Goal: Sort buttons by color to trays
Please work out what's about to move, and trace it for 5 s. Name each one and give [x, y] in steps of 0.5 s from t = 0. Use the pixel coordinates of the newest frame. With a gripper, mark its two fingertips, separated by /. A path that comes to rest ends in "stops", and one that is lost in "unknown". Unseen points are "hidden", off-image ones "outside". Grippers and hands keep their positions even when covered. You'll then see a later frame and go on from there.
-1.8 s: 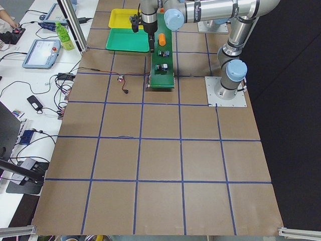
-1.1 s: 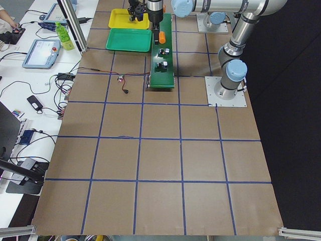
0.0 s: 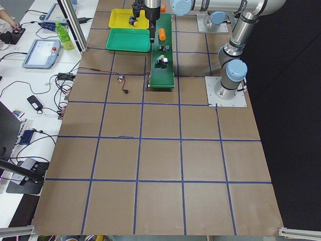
green push button: [164, 48] [164, 46] [164, 45] [164, 43] [164, 42] [164, 41] [164, 40] [164, 38] [164, 37] stops
green push button: [161, 61] [161, 60] [161, 58] [161, 56] [161, 55] [161, 54] [161, 52] [161, 51] [161, 49] [161, 48] [161, 46]
orange cylinder: [162, 34] [162, 33] [162, 32] [162, 30] [162, 29] [162, 28] [162, 27] [162, 26] [162, 24] stops
robot's right gripper: [140, 12]/[143, 5] outside [152, 2]/outside [152, 2]/outside [153, 3]/outside [153, 2]/outside [156, 4]/outside [157, 6]/[158, 0] [154, 14]/[155, 7] [157, 26]/[158, 20] [162, 32]/[163, 25]

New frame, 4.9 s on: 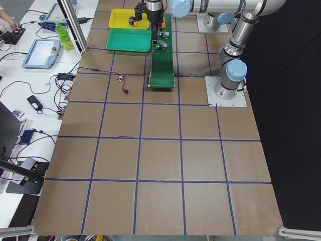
green push button: [164, 35] [164, 34] [164, 33] [163, 31] [161, 29] [149, 30] [139, 31] [138, 33] [138, 35] stops
green push button: [161, 47] [161, 45] [161, 44] [161, 42] [161, 41] [161, 40] [161, 38] [161, 37] [161, 35] [161, 34] [161, 33]
orange cylinder: [162, 23] [162, 22] [162, 20] [162, 19] [162, 18] [162, 17] [162, 16] [162, 15] [162, 14] stops
robot's right gripper: [161, 31]/[163, 24] [162, 33]/[164, 26] [163, 35]/[164, 29] [163, 35]/[164, 31] [160, 31]/[160, 28] [145, 29]/[146, 26] [138, 34]/[139, 30] [140, 30]/[142, 23] [155, 24]/[157, 18] [162, 30]/[163, 23] [164, 36]/[164, 30]

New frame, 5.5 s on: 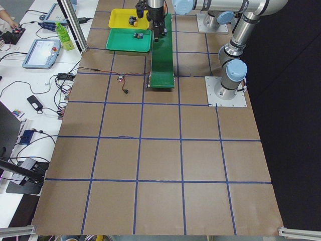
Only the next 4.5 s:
green push button: [161, 32] [157, 29] [150, 30] [135, 36] [131, 41] stops
robot's right gripper: [165, 36]/[165, 30] [164, 34]/[164, 31] [152, 29]/[153, 26] [137, 34]/[137, 31] [134, 39]/[135, 34] [137, 29]/[139, 22] [155, 4]/outside outside outside outside

